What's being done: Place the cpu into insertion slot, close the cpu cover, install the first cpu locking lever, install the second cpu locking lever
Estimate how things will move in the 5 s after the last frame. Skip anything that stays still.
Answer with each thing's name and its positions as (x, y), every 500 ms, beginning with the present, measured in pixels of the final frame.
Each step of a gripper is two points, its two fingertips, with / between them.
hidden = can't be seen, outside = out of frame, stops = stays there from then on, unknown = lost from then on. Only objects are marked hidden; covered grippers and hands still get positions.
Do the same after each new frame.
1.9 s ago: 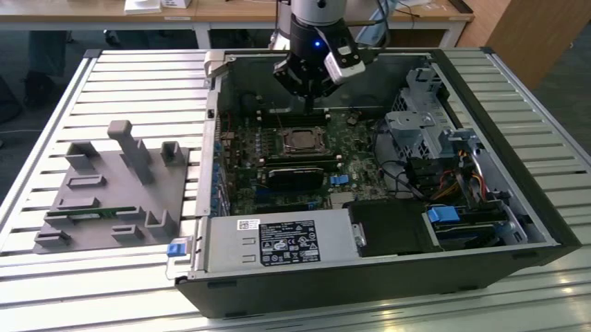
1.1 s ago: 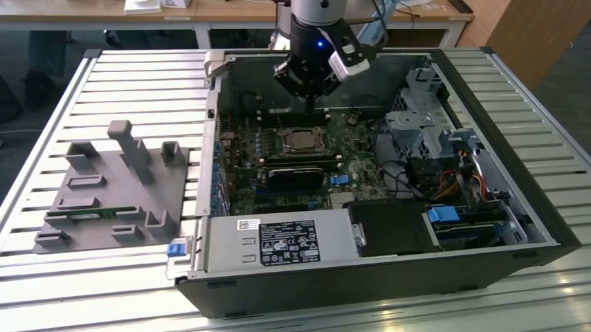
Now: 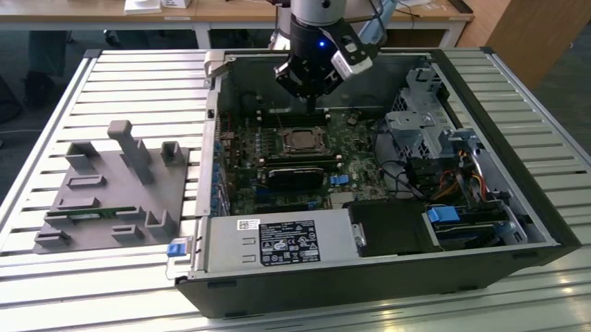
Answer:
gripper: (309, 110)/(309, 110) (306, 109)/(305, 109) (302, 108)/(301, 108) (299, 108)/(299, 108) (299, 109)/(299, 109) (298, 109)/(298, 109) (296, 109)/(296, 109) (294, 110)/(293, 110) (289, 110)/(289, 110) (281, 112)/(281, 112) (275, 115)/(275, 115)

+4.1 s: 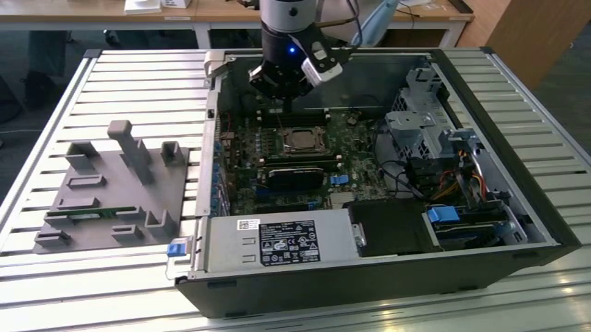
gripper: (288, 110)/(287, 110) (280, 112)/(279, 112) (274, 115)/(274, 115) (272, 116)/(271, 116) (270, 115)/(270, 115) (269, 112)/(269, 112) (270, 110)/(269, 110) (272, 110)/(271, 110) (274, 110)/(273, 110) stops

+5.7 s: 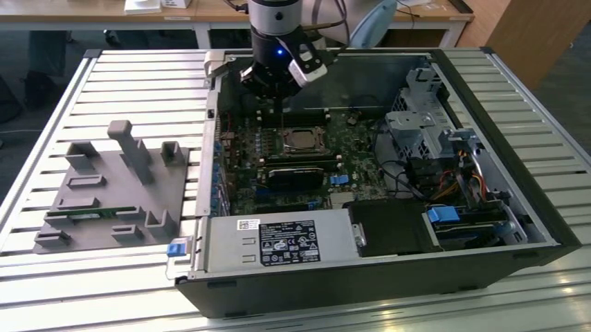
metal cpu locking lever: (282, 119) (282, 119) (283, 118) (283, 118) (288, 118) (293, 119) stops
gripper: (278, 110)/(278, 110) (279, 110)/(279, 110) (280, 110)/(279, 110) (281, 110)/(281, 110) (282, 110)/(282, 110) (283, 110)/(283, 110) (284, 109)/(284, 109) (288, 109)/(288, 110) (289, 109)/(288, 109) (293, 110)/(292, 110) (295, 112)/(294, 112)

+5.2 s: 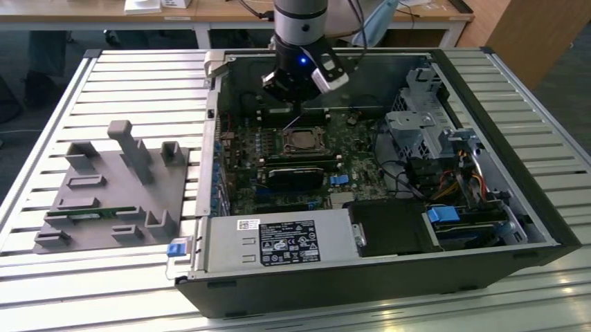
gripper: (295, 112)/(295, 112) (297, 113)/(296, 113) (299, 113)/(298, 113) (301, 114)/(301, 114) (303, 115)/(303, 115) (306, 117)/(306, 117) (307, 119)/(307, 119) (308, 122)/(307, 122) stops

